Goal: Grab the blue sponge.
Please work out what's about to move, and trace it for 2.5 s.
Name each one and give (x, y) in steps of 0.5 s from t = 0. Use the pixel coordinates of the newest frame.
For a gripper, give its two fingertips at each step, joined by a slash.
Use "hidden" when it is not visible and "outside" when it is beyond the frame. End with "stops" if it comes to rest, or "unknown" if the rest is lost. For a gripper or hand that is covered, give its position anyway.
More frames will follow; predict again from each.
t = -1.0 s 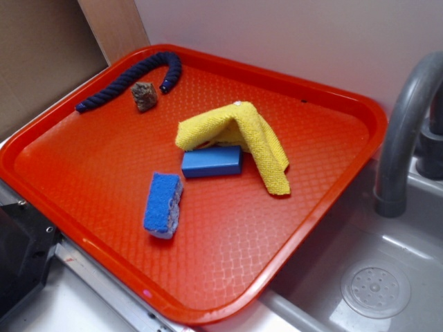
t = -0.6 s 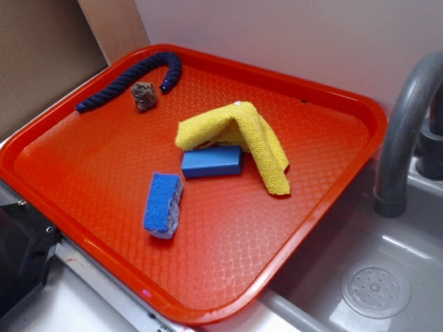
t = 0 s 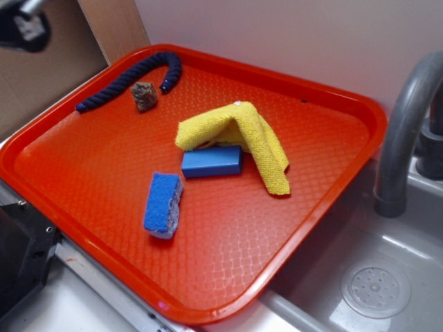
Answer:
robot's right gripper: outside/(38, 35) (46, 119)/(120, 115) (91, 166)/(157, 171) (131, 183)/(188, 194) (151, 192)/(196, 203) (154, 197)/(187, 208)

